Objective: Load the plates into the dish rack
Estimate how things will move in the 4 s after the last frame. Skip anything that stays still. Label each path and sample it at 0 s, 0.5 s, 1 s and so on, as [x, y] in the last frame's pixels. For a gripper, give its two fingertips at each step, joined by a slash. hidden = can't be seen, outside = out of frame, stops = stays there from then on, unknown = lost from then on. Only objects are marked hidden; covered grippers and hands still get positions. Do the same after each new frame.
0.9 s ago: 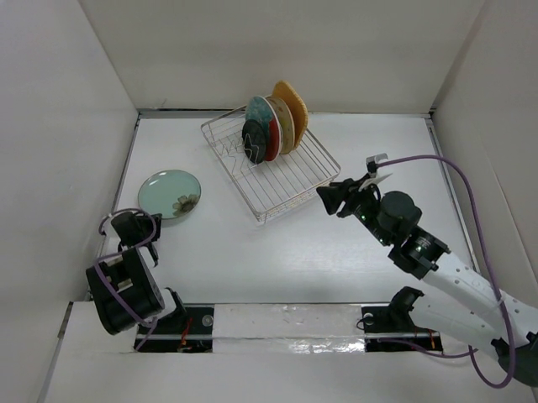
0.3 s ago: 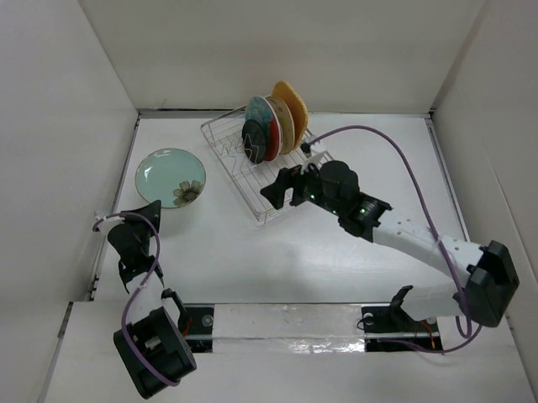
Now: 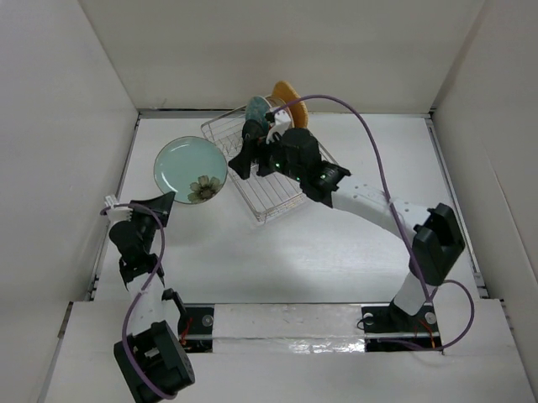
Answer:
pale green plate with flower: [191, 170] [216, 169] [239, 157] [259, 123] [256, 114] [245, 131] [242, 139] stops
robot's left gripper: [171, 193]/[171, 191] [198, 184]/[198, 183] [200, 180]/[203, 176] [213, 174]/[229, 171] [205, 185]/[229, 192] [203, 188]/[229, 195] [202, 188]/[227, 194] [192, 187]/[220, 191] unknown
robot's right gripper: [230, 162]/[252, 154] [236, 159]/[248, 155] [246, 157]/[247, 156] [281, 116]/[283, 116] [265, 99]/[267, 99] [254, 121]/[256, 120] [239, 137]/[250, 132] [264, 124]/[295, 118] unknown

